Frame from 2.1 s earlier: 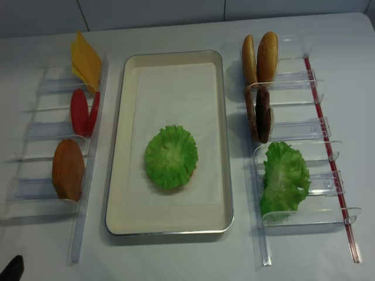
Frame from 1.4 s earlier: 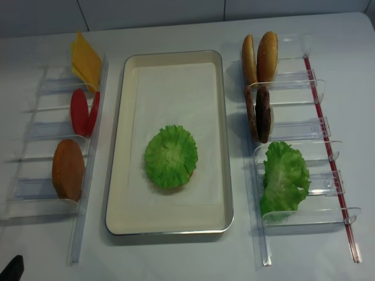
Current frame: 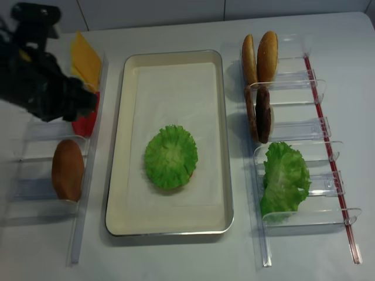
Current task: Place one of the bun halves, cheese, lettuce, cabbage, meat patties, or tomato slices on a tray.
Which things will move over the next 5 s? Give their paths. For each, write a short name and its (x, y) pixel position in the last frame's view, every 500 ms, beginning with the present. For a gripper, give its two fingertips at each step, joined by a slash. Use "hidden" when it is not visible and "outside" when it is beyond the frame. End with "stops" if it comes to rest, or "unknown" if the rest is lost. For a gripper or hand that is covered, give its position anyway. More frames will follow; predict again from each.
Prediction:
red tomato slice: (93, 114) (92, 114) (91, 114) (117, 86) (152, 104) (175, 138) (179, 148) (178, 155) (177, 153) (176, 150) (175, 150)
black robot gripper: (93, 110)/(81, 116) (101, 109)/(91, 110) (94, 113)/(89, 114) (116, 86)/(111, 86) (150, 103)/(146, 106) (170, 137)/(167, 140) (175, 145)/(171, 148) (174, 152)/(171, 154) (173, 150)/(169, 152) (171, 147)/(168, 150) (170, 147)/(167, 150)

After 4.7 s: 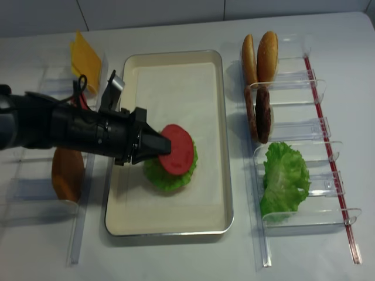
red tomato slice: (175, 149) (175, 150) (174, 152) (173, 154) (173, 155) (174, 152) (172, 156) stops
black robot gripper: (171, 146)/(167, 149) (170, 147)/(166, 150) (170, 149)/(164, 154) (170, 152)/(162, 159) (169, 152)/(161, 162) (169, 149)/(160, 155) (162, 157)/(154, 163) (143, 143)/(133, 147) (124, 129)/(112, 131) (83, 166)/(74, 168) (43, 204)/(36, 206)

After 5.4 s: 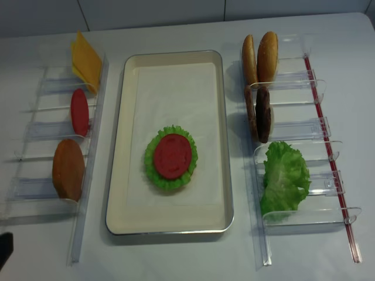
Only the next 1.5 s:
black robot gripper: (11, 234)/(6, 235) (16, 247)/(5, 244) (22, 260)/(4, 253) (15, 255)/(12, 255)

